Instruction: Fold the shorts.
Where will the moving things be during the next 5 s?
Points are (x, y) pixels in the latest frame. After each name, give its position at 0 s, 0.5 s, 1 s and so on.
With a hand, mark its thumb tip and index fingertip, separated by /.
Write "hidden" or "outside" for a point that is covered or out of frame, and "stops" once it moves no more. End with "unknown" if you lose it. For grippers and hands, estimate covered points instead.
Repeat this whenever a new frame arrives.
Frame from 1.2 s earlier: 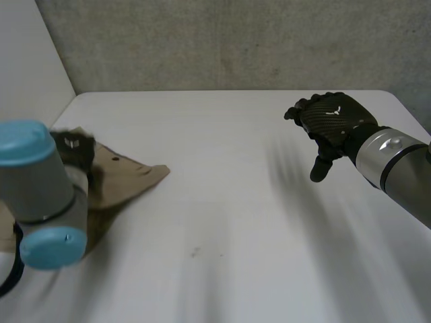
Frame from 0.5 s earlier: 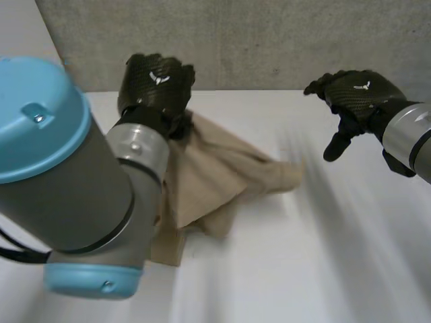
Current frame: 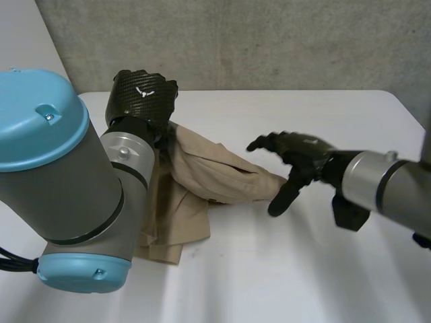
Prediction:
khaki shorts: (192, 190) (186, 195) (180, 201) (183, 193) (199, 166) (205, 113) (205, 44) (215, 99) (227, 184) (231, 208) (245, 185)
left black robot hand: (164, 142)/(170, 125) (146, 180)/(146, 153) (127, 219)/(121, 181) (106, 211)/(101, 170) (80, 133)/(86, 102) (78, 77)/(88, 52) (92, 35)/(102, 15) (97, 113)/(109, 93) (101, 221)/(114, 200) (133, 204)/(147, 180) (183, 132)/(186, 112)
right black robot hand: (273, 213)/(249, 149) (268, 199)/(250, 154) (263, 186)/(251, 159) (276, 164)/(265, 144) (317, 128)/(297, 100) (326, 96)/(305, 66) (314, 67)/(298, 40) (325, 136)/(305, 111) (343, 231)/(315, 206) (341, 226)/(315, 201) (321, 176)/(306, 154)

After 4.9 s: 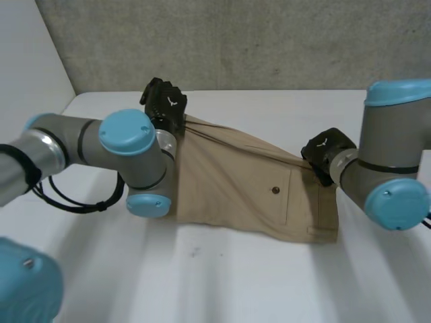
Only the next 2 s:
left black robot hand: (180, 131)/(183, 116) (197, 137)/(198, 94) (169, 116)/(176, 44) (148, 184)/(150, 116) (137, 203)/(137, 137)
right black robot hand: (322, 179)/(306, 159) (317, 164)/(305, 135) (332, 149)/(320, 86) (328, 228)/(315, 185) (331, 221)/(325, 201)

